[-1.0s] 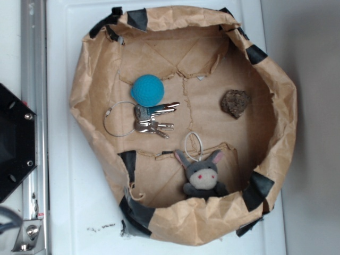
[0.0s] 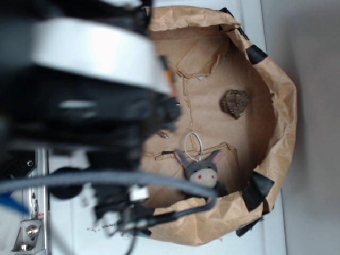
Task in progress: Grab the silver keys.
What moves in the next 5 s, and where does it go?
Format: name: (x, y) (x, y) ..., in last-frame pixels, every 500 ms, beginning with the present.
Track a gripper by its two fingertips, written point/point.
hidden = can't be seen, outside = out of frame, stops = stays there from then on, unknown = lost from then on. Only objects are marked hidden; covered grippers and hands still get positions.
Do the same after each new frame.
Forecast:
blue ball: hidden hidden (148, 90) (149, 91) (149, 91) (155, 92) (161, 93) (163, 93) (162, 92) (161, 90) (157, 87)
robot's right gripper: (117, 113)/(124, 192) (154, 89)/(149, 148) (165, 85)/(165, 136) (163, 93)/(167, 139) (163, 92)/(168, 138) (154, 97)/(158, 145) (141, 93)/(147, 144) (137, 91)/(153, 138) (143, 106)/(153, 150) (146, 102)/(148, 146) (142, 97)/(141, 140)

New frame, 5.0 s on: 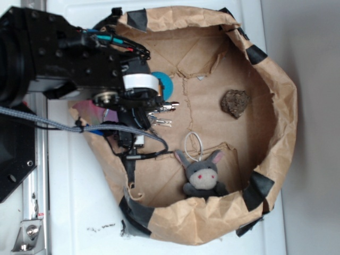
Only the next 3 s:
silver keys on ring: (141, 117) (140, 115) (139, 115) (137, 118) (133, 118) hidden hidden
robot's right gripper: (142, 97)/(141, 140) (138, 104)/(137, 129) (138, 109)/(137, 124) (137, 110)/(137, 123) (134, 116)/(134, 130) (139, 110)/(140, 126) (156, 110)/(160, 126)

